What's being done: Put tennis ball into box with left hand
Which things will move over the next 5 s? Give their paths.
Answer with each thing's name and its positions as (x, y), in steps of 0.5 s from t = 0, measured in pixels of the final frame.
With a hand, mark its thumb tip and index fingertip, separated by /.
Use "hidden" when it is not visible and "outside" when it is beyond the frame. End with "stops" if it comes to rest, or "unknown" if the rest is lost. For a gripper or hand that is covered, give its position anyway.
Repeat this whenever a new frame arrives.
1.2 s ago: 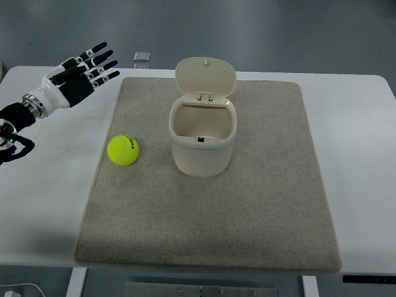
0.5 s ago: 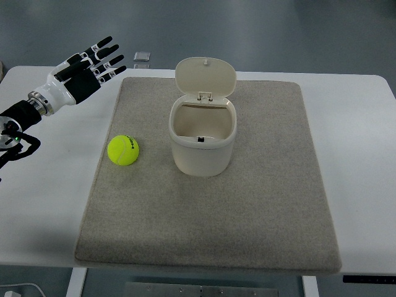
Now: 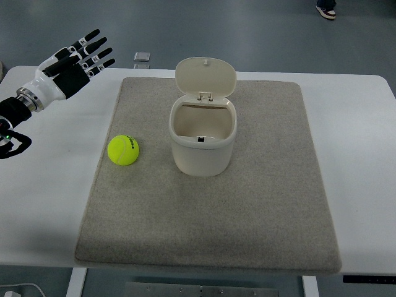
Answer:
yellow tennis ball: (123, 150) (123, 150) (123, 150) (123, 150) (123, 150) (123, 150) (123, 150) (124, 148) (128, 141) (133, 129) (144, 109)
white and black robot hand: (79, 58)/(99, 31) (90, 59)/(89, 29) (94, 102)/(107, 67) (97, 145)/(124, 104) (108, 158)/(137, 119) (113, 165)/(143, 130) (116, 168)/(145, 139) (119, 165)/(143, 141) (124, 158)/(148, 136) (128, 147)/(156, 124) (138, 129)/(168, 105)

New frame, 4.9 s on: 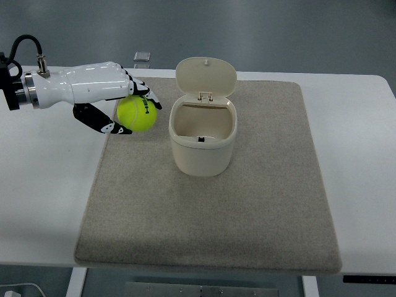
yellow tennis ball: (137, 113) (166, 102) (191, 109) (199, 110) (205, 116) (213, 140) (215, 145) stops
white and black robot hand: (132, 132)/(161, 108) (159, 121)/(191, 99) (181, 124)/(215, 108) (189, 124)/(222, 110) (191, 126)/(227, 110) (175, 125)/(229, 88) (139, 98)/(183, 32) (116, 71)/(136, 3) (109, 68)/(120, 2) (120, 71)/(125, 26) (124, 70)/(125, 44)

